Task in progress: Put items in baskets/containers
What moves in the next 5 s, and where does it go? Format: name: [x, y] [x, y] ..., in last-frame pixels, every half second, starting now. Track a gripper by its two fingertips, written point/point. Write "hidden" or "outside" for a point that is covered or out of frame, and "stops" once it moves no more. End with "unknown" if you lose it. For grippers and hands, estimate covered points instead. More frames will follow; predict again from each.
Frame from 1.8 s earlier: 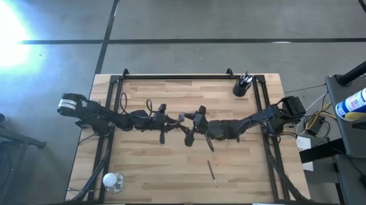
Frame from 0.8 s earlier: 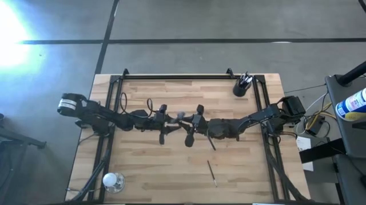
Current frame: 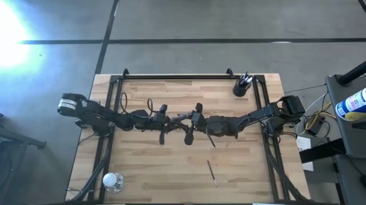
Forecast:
large makeup brush: [179, 120] [178, 118] [228, 87] [240, 78] [242, 79] [240, 81] stops
robot's left gripper: [182, 124]/[181, 126] [181, 121]/[181, 125] [177, 120]/[177, 125] [177, 119]/[177, 123] [176, 120]/[177, 123] [176, 120]/[176, 124] [175, 124]/[174, 127] [174, 125]/[174, 126] [174, 126]/[174, 126] [174, 126]/[174, 126] [173, 128]/[173, 129]
robot's right gripper: [175, 122]/[178, 115] [177, 118]/[177, 117] [223, 85]/[224, 84] [243, 72]/[244, 72] [243, 76]/[244, 76] [239, 79]/[245, 78] [223, 106]/[223, 106] [213, 147]/[213, 147] [212, 180]/[214, 178] [214, 184]/[217, 181] [215, 180]/[215, 180]

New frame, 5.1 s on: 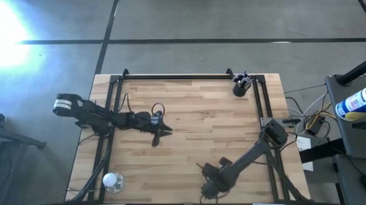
thin makeup brush: [208, 171] [197, 156] [186, 140] [181, 140] [178, 142] [174, 141] [170, 138] [167, 135] [168, 133] [169, 130] [171, 130]
robot's left gripper: [173, 130]/[173, 133] [169, 141]/[169, 144] [171, 141]/[170, 144] [171, 141]/[171, 144] [172, 140]/[172, 140] [170, 139]/[170, 139] [168, 135]/[168, 138] [168, 135]/[168, 137] [168, 135]/[168, 137] [166, 132]/[166, 132] [169, 129]/[168, 133]
robot's right gripper: [214, 176]/[215, 176] [199, 149]/[199, 148] [191, 136]/[191, 136] [186, 134]/[186, 133] [189, 131]/[189, 129] [193, 133]/[195, 127] [187, 143]/[190, 138] [197, 133]/[200, 130] [196, 133]/[197, 133] [183, 131]/[183, 131] [171, 127]/[171, 127]

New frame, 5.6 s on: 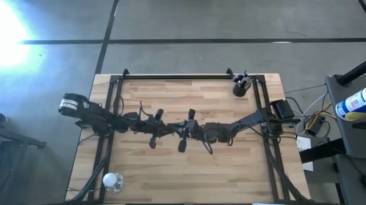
thin makeup brush: [173, 129] [171, 129] [171, 129] [175, 123] [220, 93] [245, 77] [245, 77] [244, 80] stops
robot's left gripper: [175, 131]/[175, 132] [175, 130]/[174, 130] [175, 130]/[175, 130] [175, 127]/[175, 130] [165, 119]/[166, 123] [160, 112]/[160, 112] [154, 109]/[154, 109] [152, 108]/[152, 108] [148, 107]/[148, 107] [143, 108]/[143, 108] [145, 115]/[145, 115]
robot's right gripper: [168, 124]/[168, 124] [173, 128]/[175, 124] [168, 127]/[170, 122] [171, 120]/[171, 120] [216, 90]/[216, 90] [248, 75]/[248, 75] [247, 75]/[247, 75] [244, 79]/[247, 79] [239, 80]/[241, 79] [218, 97]/[218, 97] [225, 112]/[225, 112]

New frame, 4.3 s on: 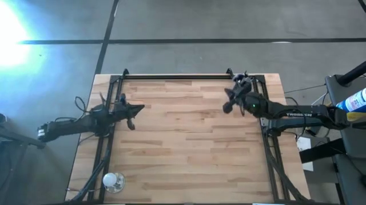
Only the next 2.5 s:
robot's left gripper: [145, 107]/[145, 107] [145, 114]/[145, 114] [145, 114]/[145, 114] [144, 108]/[144, 108] stops
robot's right gripper: [225, 89]/[225, 89] [218, 108]/[218, 108] [234, 114]/[234, 114] [231, 109]/[231, 109] stops

